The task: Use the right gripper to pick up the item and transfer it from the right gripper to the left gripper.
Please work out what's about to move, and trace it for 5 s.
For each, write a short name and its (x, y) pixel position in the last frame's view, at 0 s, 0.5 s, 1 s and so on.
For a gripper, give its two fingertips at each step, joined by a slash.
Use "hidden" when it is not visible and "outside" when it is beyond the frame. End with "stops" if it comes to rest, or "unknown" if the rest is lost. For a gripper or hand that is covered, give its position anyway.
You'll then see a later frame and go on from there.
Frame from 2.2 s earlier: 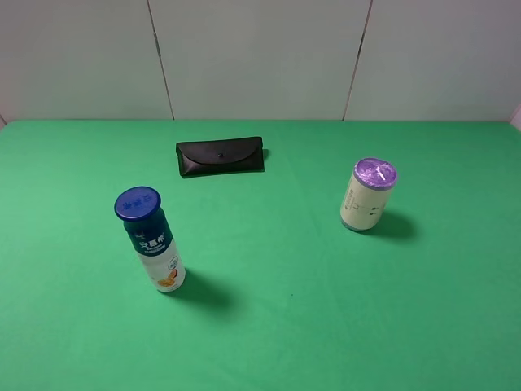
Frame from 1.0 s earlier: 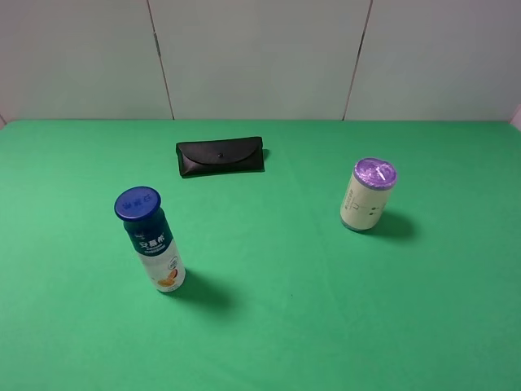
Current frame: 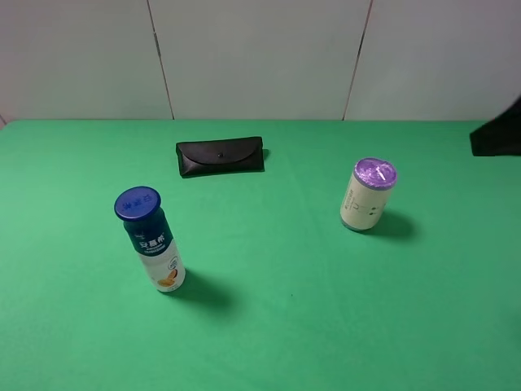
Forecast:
white roll with purple ends: (367, 195) (367, 195) (367, 195) (367, 195) (368, 195) (358, 173) (338, 132) (311, 95) (240, 96) (233, 88) (232, 83)
right gripper: (474, 154)/(519, 140) (411, 134)/(476, 117) (366, 164)/(420, 139) (354, 188)/(403, 163) (350, 207)/(394, 182) (340, 187)/(380, 164) (321, 145)/(358, 124) (295, 108)/(331, 88) (225, 109)/(259, 89) (218, 103)/(250, 83) (219, 99)/(246, 79)

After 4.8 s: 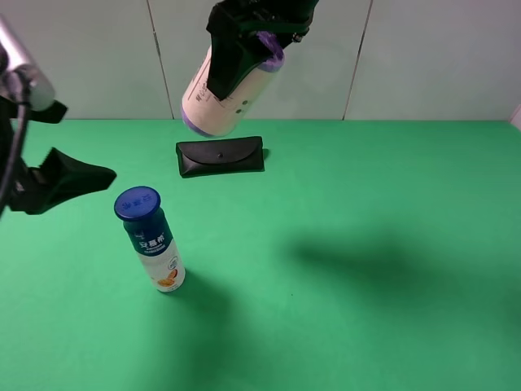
white roll with purple ends: (232, 82) (227, 84) (212, 80) (196, 76) (192, 74) (192, 72) (193, 72) (196, 77) (200, 85) stops
left gripper: (115, 175)/(66, 109) (151, 189)/(114, 112) (157, 182)/(120, 105) (170, 171)/(132, 92) (213, 158)/(169, 80) (217, 141)/(178, 77) (213, 124)/(181, 77) (214, 128)/(181, 80) (213, 131)/(181, 82) stops
right gripper: (217, 98)/(247, 78) (217, 101)/(239, 79) (205, 102)/(222, 78) (192, 101)/(208, 75) (188, 100)/(204, 73) (188, 99)/(204, 73) (189, 100)/(205, 71) (198, 103)/(215, 67) (242, 113)/(261, 73) (313, 145)/(343, 96) (384, 176)/(424, 120)

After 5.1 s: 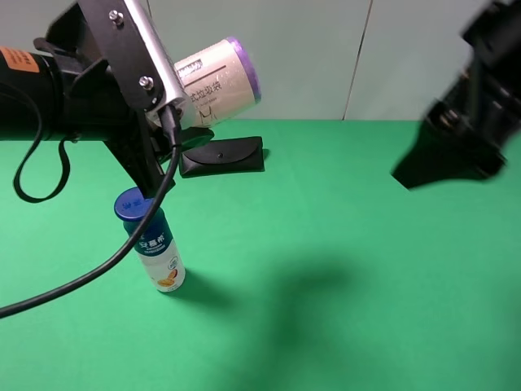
white roll with purple ends: (202, 86) (202, 86) (202, 86) (202, 85) (190, 73) (134, 48) (67, 64) (76, 118) (86, 169) (86, 182) (86, 191)
left gripper: (213, 134)/(181, 84) (213, 134)/(181, 84) (213, 134)/(181, 84) (214, 132)/(181, 83) (205, 118)/(168, 71) (157, 90)/(111, 49) (96, 99)/(50, 68) (104, 139)/(65, 116) (112, 177)/(79, 160) (112, 178)/(74, 160) (101, 173)/(64, 154)
right gripper: (401, 183)/(444, 125) (495, 272)/(511, 208) outside outside outside outside outside outside outside outside outside

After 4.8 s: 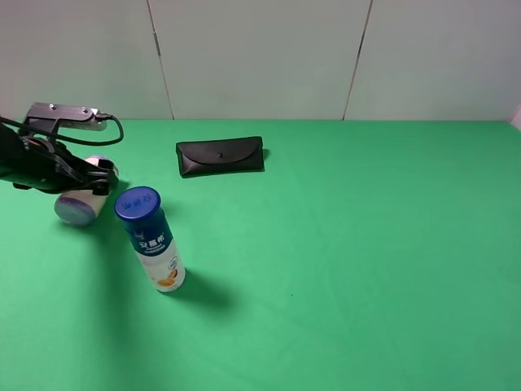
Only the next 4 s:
left gripper: (112, 179)/(72, 160) (77, 161)/(48, 141) (42, 143)/(25, 122) (7, 125)/(1, 103) outside outside outside outside outside

